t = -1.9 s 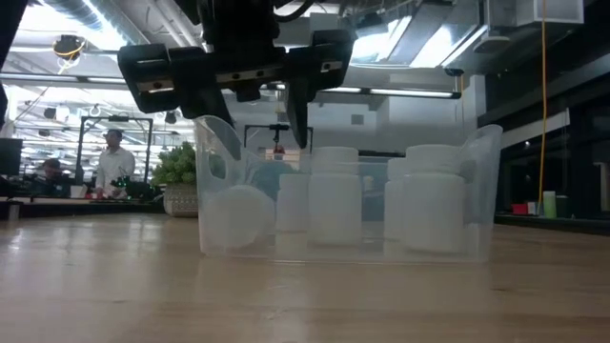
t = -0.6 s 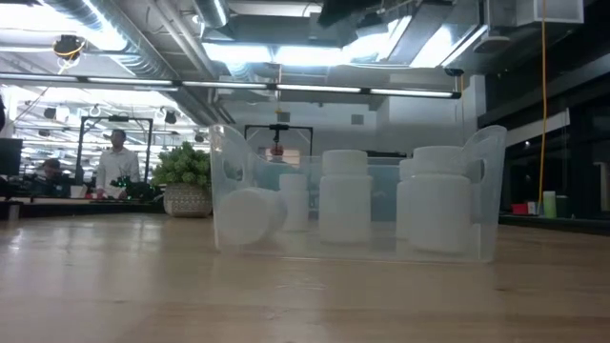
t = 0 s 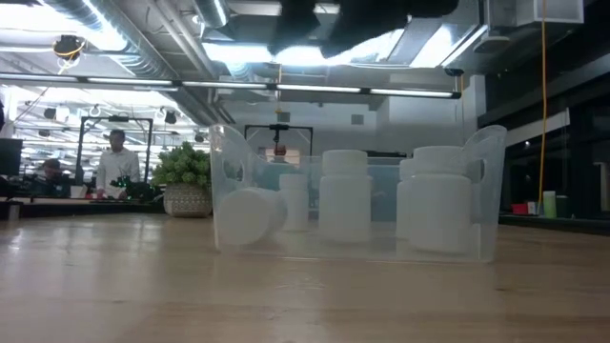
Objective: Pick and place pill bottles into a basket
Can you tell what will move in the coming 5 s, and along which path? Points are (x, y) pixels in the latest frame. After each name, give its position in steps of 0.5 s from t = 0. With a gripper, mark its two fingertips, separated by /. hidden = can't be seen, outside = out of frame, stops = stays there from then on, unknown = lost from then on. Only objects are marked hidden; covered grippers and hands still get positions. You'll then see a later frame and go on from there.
white pill bottle: (252, 215) (252, 215) (252, 215) (252, 215) (252, 215) (260, 215) (276, 214) (279, 214) (273, 215) (267, 215) (262, 209)
robot's right gripper: (325, 55)/(274, 52) (326, 105)/(261, 89) (323, 130)/(254, 110) (312, 175)/(240, 151) (312, 204)/(236, 179) (313, 208)/(242, 188) (318, 213)/(248, 194) (314, 233)/(246, 214) (292, 228)/(253, 217) (291, 228)/(255, 217) (274, 208)/(240, 196)

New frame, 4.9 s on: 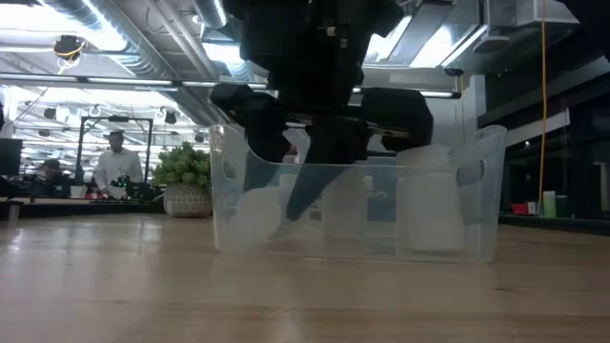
clear plastic basket: (356, 200) (346, 200) (346, 200) (338, 200) stops
white pill bottle: (264, 213) (254, 192) (261, 191) (260, 135) (257, 136) (252, 175) (247, 213) stops
large white pill bottle: (435, 200) (423, 199) (423, 199) (417, 199) stops
robot's right gripper: (286, 219)/(251, 208) (272, 196)/(237, 184) (283, 194)/(249, 182) (254, 116)/(228, 108) (276, 101)/(259, 98) (268, 85)/(264, 85) (280, 90)/(260, 90) (298, 154)/(262, 146) (289, 167)/(252, 156) (276, 161)/(236, 147) (273, 168)/(234, 155)

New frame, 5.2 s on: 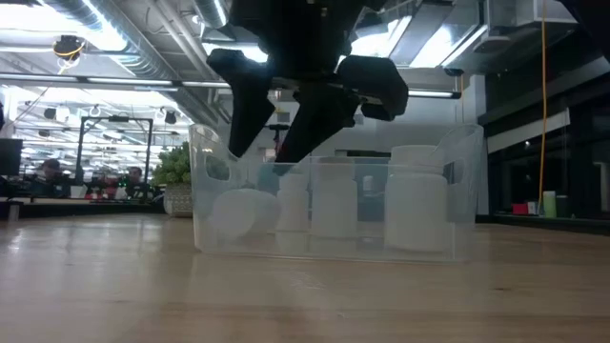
clear plastic basket: (335, 200) (328, 200) (323, 200) (323, 200) (317, 200) (306, 200) (295, 199) stops
white pill bottle: (246, 213) (249, 213) (252, 212) (252, 212) (252, 203) (253, 186) (253, 170) (265, 143) (297, 82) (329, 36) (322, 27)
medium white pill bottle: (335, 197) (343, 197) (352, 197) (355, 197) (350, 197) (341, 197) (333, 197) stops
large white pill bottle: (416, 199) (416, 199) (417, 199) (417, 199) (410, 199) (397, 199) (384, 198) (378, 198) stops
robot's right gripper: (275, 174)/(233, 160) (277, 202)/(229, 184) (286, 227)/(237, 209) (278, 226)/(247, 214) (280, 223)/(255, 213) (262, 188)/(240, 180) (267, 171)/(245, 164) (292, 174)/(270, 168) (312, 101)/(300, 103) (346, 22)/(343, 26) outside

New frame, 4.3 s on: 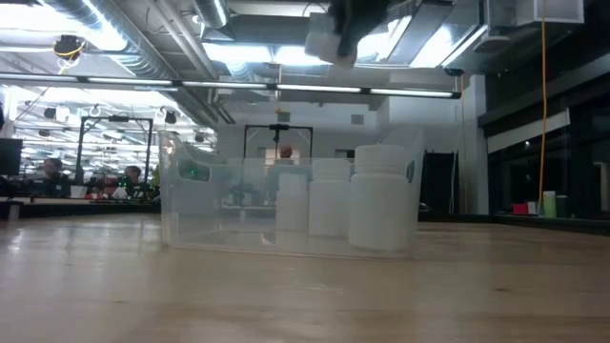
white pill bottle: (332, 40) (325, 30) (318, 21) (311, 11) (299, 10) (296, 7) (295, 6) (294, 7) (293, 8) (292, 8) (288, 12)
robot's left gripper: outside outside outside outside/(261, 2) outside outside outside outside outside outside outside
robot's right gripper: (339, 59)/(332, 63) outside outside/(323, 9) (300, 15)/(302, 23) (290, 5)/(293, 13) (283, 9)/(287, 17) (283, 9)/(287, 17) (283, 10)/(287, 18) (283, 10)/(288, 22) (283, 14)/(288, 25) (281, 8)/(288, 27)

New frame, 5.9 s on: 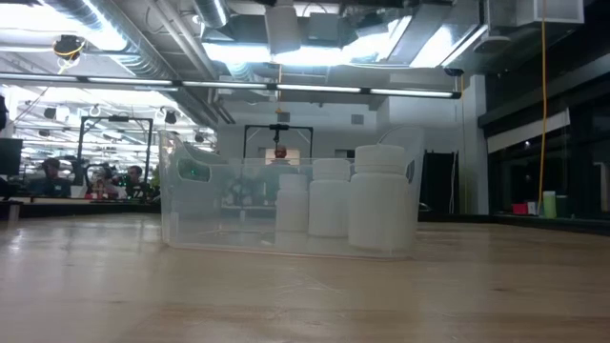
white pill bottle: (282, 23) (296, 43) (292, 17) (279, 44) (262, 96) (250, 147) (255, 169) (262, 175) (270, 181) (265, 187) (261, 192)
robot's left gripper: (281, 7)/(274, 3) (298, 27)/(290, 19) (289, 8)/outside (279, 10)/outside (266, 80)/(255, 70) (258, 122)/(248, 114) (264, 153)/(254, 146) (274, 158)/(264, 150) (274, 159)/(265, 151) (270, 162)/(261, 152) (265, 171)/(254, 157)
robot's right gripper: outside/(354, 1) outside outside outside outside outside stops

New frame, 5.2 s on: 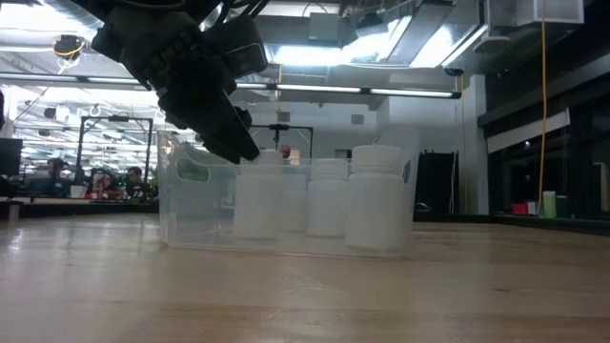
small white pill bottle: (293, 203) (293, 203) (293, 203) (293, 203) (293, 203) (293, 203) (293, 203) (293, 203) (291, 203) (289, 202) (273, 139)
robot's left gripper: (266, 172)/(255, 156) (286, 131)/(272, 113) (296, 46)/(295, 54) outside outside outside outside stops
robot's right gripper: outside outside outside (335, 75)/(327, 88) (285, 133)/(285, 145) (283, 141)/(286, 150) (289, 178)/(290, 182) (289, 184)/(288, 189) (288, 182)/(288, 188) (284, 180)/(284, 185) (270, 121)/(271, 127)

